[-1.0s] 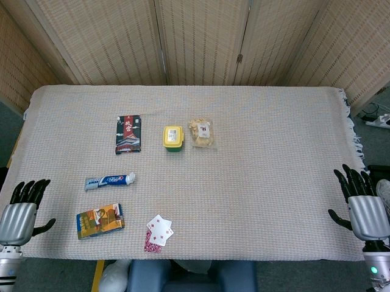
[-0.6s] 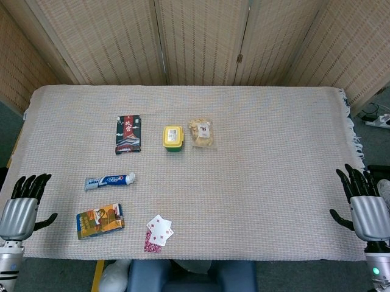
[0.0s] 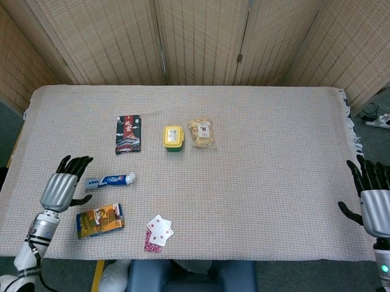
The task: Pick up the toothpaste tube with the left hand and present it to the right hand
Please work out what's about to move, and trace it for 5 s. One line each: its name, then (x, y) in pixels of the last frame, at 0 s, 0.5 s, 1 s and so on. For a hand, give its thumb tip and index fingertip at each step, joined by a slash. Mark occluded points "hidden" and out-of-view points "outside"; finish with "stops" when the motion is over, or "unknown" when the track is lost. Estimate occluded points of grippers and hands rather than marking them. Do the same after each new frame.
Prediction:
blue and white toothpaste tube: (110, 181) (110, 181) (109, 181) (107, 180) (109, 179) (111, 178) (121, 177) (144, 182) (165, 186) stops
left robot hand: (91, 196)/(92, 158) (112, 190)/(118, 156) (106, 187)/(112, 156) (102, 185)/(107, 161) (103, 184)/(107, 170) (105, 183)/(105, 173) (116, 183)/(115, 174) (137, 187)/(137, 178) (158, 191)/(158, 181) (163, 191)/(163, 181) (161, 190)/(161, 180)
right robot hand: (339, 203)/(348, 161) (341, 204)/(350, 163) (341, 206)/(351, 164) (339, 206)/(349, 165) (336, 208)/(346, 166) (333, 208)/(341, 167) (305, 210)/(302, 169) (252, 209)/(235, 174) (216, 210)/(196, 185) (211, 211)/(191, 186) (216, 209)/(197, 184)

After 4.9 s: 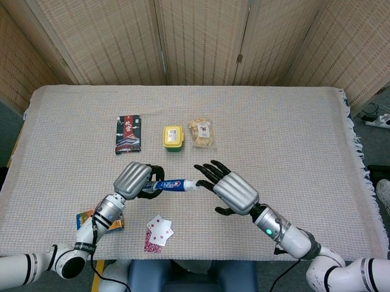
blue and white toothpaste tube: (168, 186) (169, 184) (174, 187) (177, 186) (177, 186) (176, 185) (175, 183) (170, 179) (152, 179) (139, 180) (136, 182)
left robot hand: (161, 190)/(161, 181) (162, 189)/(161, 179) (169, 193)/(168, 182) (172, 192)/(172, 181) (174, 191)/(173, 181) (173, 190)/(173, 179) (171, 188)/(171, 178) (165, 186)/(165, 176) (146, 185)/(146, 175) (132, 181)/(133, 165) (127, 177)/(131, 151)
right robot hand: (216, 209)/(197, 184) (215, 208)/(197, 182) (198, 215)/(180, 173) (186, 214)/(171, 169) (179, 212)/(164, 165) (175, 210)/(163, 160) (175, 208)/(164, 157) (188, 202)/(178, 152) (214, 199)/(205, 152) (242, 196)/(234, 152) (260, 195)/(252, 153)

